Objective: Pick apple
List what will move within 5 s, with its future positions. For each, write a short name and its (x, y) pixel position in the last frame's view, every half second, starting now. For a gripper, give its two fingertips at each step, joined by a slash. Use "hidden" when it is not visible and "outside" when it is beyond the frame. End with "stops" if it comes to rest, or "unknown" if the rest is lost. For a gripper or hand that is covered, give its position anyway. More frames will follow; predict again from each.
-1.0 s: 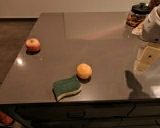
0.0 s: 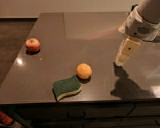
robot gripper: (118, 64)/(119, 30) (99, 58)/(104, 28) (79, 53)/(88, 27) (79, 52)/(88, 27) (74, 50)/(84, 25) (65, 49)/(75, 27) (54, 50)/(65, 29) (42, 52)/(54, 32) (34, 54)/(46, 34) (29, 54)/(40, 36) (25, 53)/(36, 38)

